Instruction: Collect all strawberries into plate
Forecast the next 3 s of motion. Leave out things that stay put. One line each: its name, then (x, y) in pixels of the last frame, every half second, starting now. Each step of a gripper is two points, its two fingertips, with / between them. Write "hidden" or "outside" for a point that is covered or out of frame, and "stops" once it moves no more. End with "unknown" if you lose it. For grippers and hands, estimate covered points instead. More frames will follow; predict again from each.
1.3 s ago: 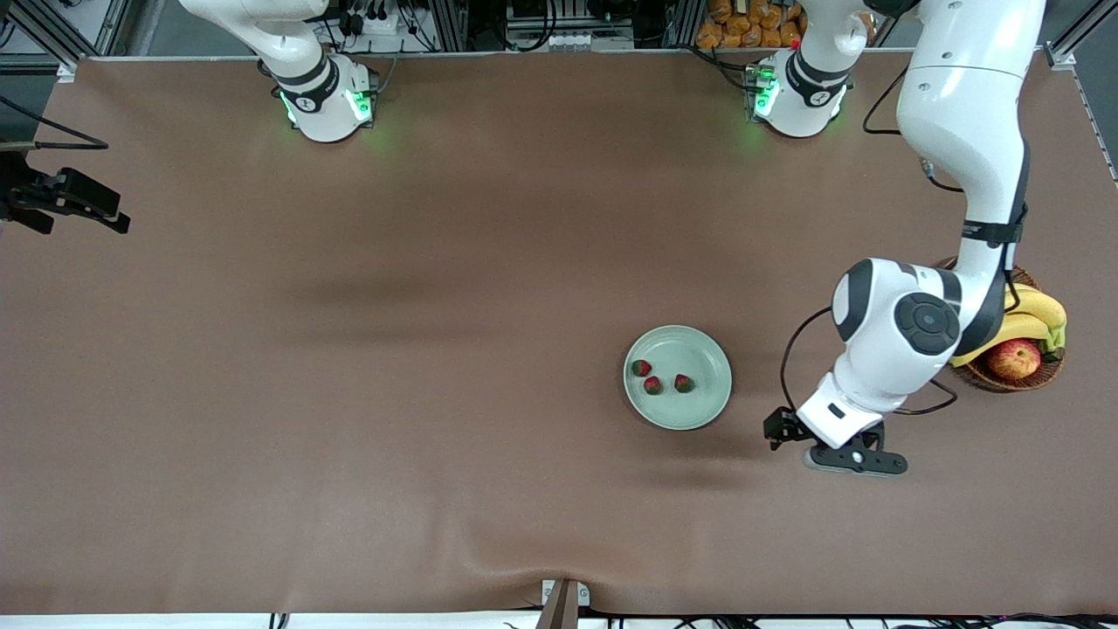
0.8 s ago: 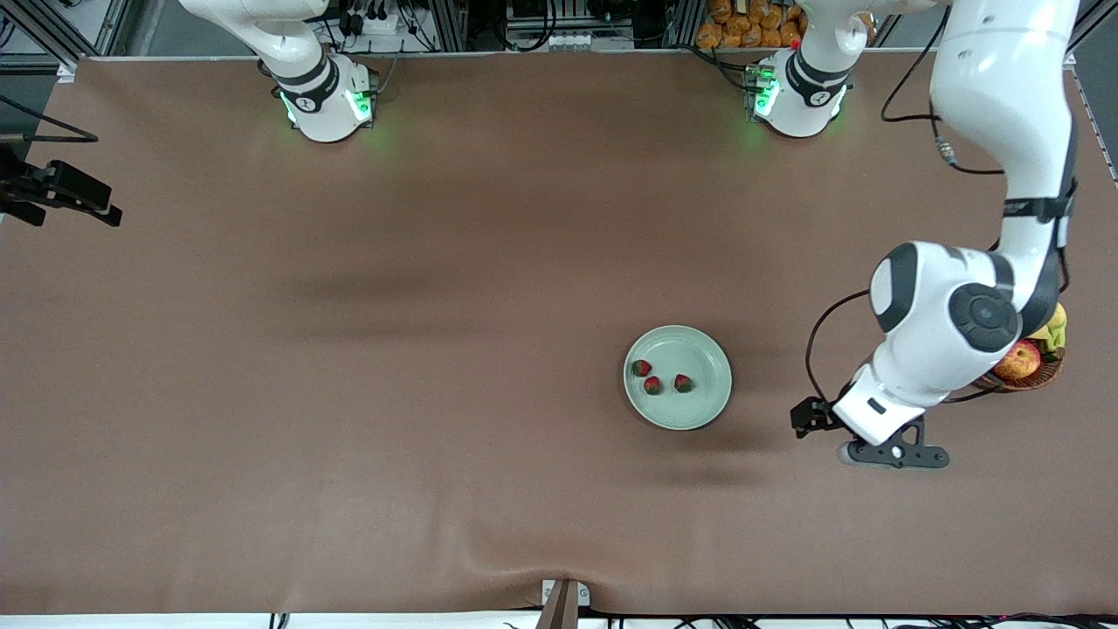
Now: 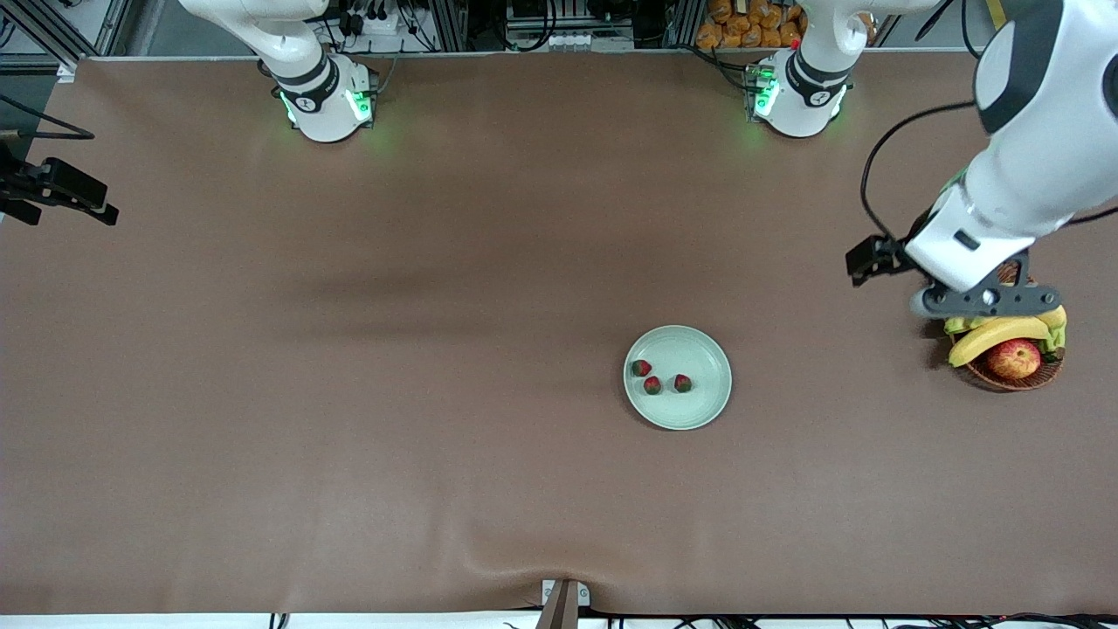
robot's left gripper: (857, 281)/(926, 280) (899, 219)/(972, 215) (920, 225)/(993, 220) (954, 230)/(1027, 226) stops

